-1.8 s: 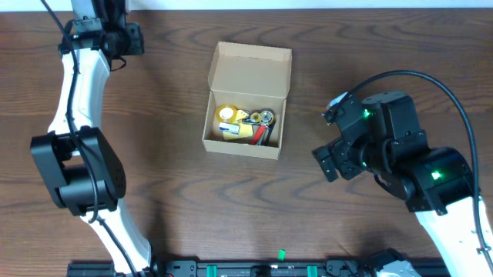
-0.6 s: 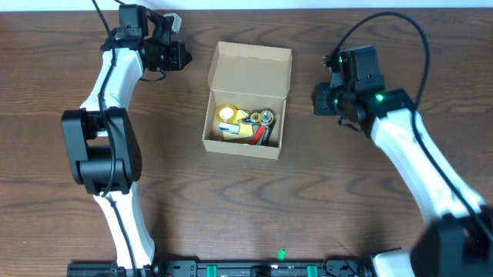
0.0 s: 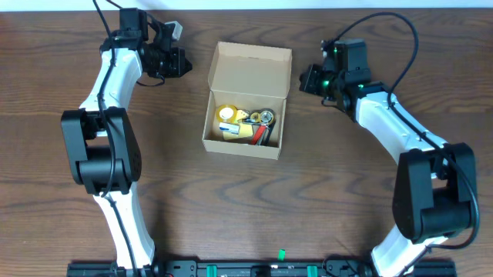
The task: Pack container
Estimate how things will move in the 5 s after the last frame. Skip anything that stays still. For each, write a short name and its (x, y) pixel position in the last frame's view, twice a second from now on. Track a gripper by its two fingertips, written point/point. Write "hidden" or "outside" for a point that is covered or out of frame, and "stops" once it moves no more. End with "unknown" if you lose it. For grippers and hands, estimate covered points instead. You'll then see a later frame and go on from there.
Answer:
cardboard box with hinged lid: (247, 101) (247, 101) (247, 100) (246, 100) (246, 100) (245, 100) (245, 100) (243, 100) (242, 101) (243, 110) (244, 120)
robot's left gripper: (190, 64)/(190, 64) (190, 64)/(190, 64) (190, 64)/(190, 64) (190, 64)/(190, 64) (190, 64)/(190, 64) (194, 59)/(194, 59) (209, 65)/(209, 64) (215, 61)/(216, 61) (208, 49)/(208, 49) (204, 66)/(205, 66) (201, 88)/(201, 88)
robot's right gripper: (302, 75)/(302, 75) (299, 68)/(299, 68) (296, 65)/(296, 65) (290, 64)/(290, 64) (287, 67)/(287, 67) (296, 71)/(296, 71) (285, 72)/(285, 72) (276, 66)/(276, 66) (270, 48)/(270, 48) (266, 59)/(266, 59) (265, 71)/(265, 71)

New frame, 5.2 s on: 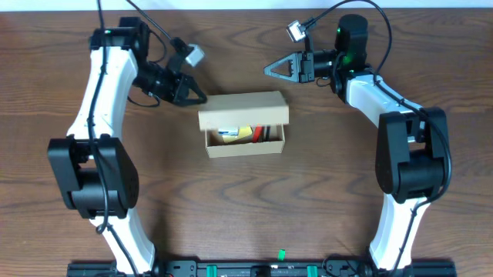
robot's left gripper: (205, 100)/(205, 100) (208, 108)/(208, 108) (208, 107)/(209, 108) (202, 105)/(203, 106) (209, 122)/(209, 123) (208, 117)/(208, 118) (220, 129)/(221, 129) (221, 133)/(221, 133) (220, 133)/(221, 133) (215, 129)/(216, 129) (176, 152)/(209, 182)
robot's right gripper: (265, 71)/(265, 71) (271, 45)/(271, 45) (288, 25)/(288, 25) (276, 75)/(276, 75) (280, 112)/(280, 112) (266, 134)/(266, 134) (280, 124)/(280, 124) (286, 138)/(286, 138) (282, 142)/(282, 142) (284, 124)/(284, 124) (302, 135)/(347, 116)

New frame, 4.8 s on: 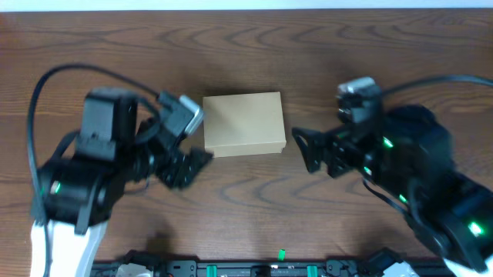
robot's left gripper: (188, 134)/(210, 154) (172, 158)/(206, 189) (129, 178)/(176, 205) (120, 193)/(163, 194) (140, 179)/(178, 183) (152, 174)/(188, 182) stops
robot's right gripper: (293, 129)/(336, 113) (305, 137)/(350, 118) (305, 137)/(350, 118) (305, 137)/(350, 118) (305, 137)/(350, 118) (305, 137)/(350, 118) (306, 140)/(351, 120) (313, 172)/(352, 157) (310, 190)/(345, 175) stops

